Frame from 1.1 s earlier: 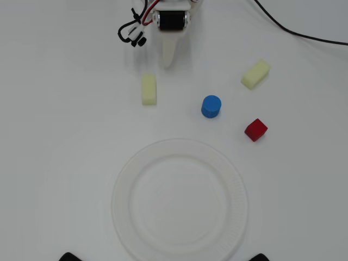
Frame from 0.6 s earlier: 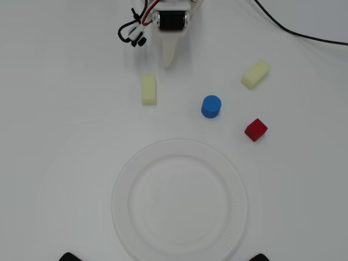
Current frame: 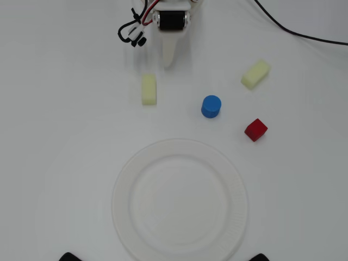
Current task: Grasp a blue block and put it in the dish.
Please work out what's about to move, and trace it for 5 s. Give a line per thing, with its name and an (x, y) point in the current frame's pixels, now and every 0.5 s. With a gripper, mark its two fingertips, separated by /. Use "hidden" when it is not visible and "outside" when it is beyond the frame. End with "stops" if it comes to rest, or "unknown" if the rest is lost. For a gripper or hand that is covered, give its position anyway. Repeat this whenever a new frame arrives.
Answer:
blue cylindrical block: (211, 107) (211, 107) (211, 107) (211, 107) (211, 107) (211, 107) (211, 106) (206, 109) (198, 118) (189, 127) (194, 146)
gripper: (169, 59)/(169, 59) (169, 59)/(169, 59) (164, 61)/(165, 61) (169, 51)/(169, 62) (188, 73)/(191, 106) (202, 85)/(207, 119) (207, 89)/(210, 111) (214, 88)/(218, 117) (215, 92)/(218, 102) (192, 115)/(193, 120) (202, 155)/(206, 160)

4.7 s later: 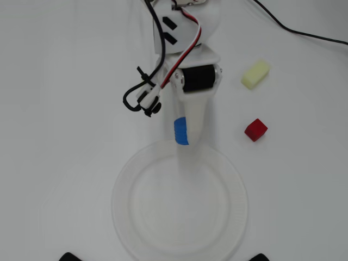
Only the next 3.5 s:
blue cylindrical block: (185, 130) (199, 157) (199, 186) (203, 211) (221, 215) stops
gripper: (190, 132)/(192, 137) (202, 156)/(205, 161) (196, 161)/(201, 169) (193, 151)/(209, 176) (177, 65)/(194, 81) (173, 61)/(181, 78) (168, 60)/(168, 61) (167, 60)/(167, 61)

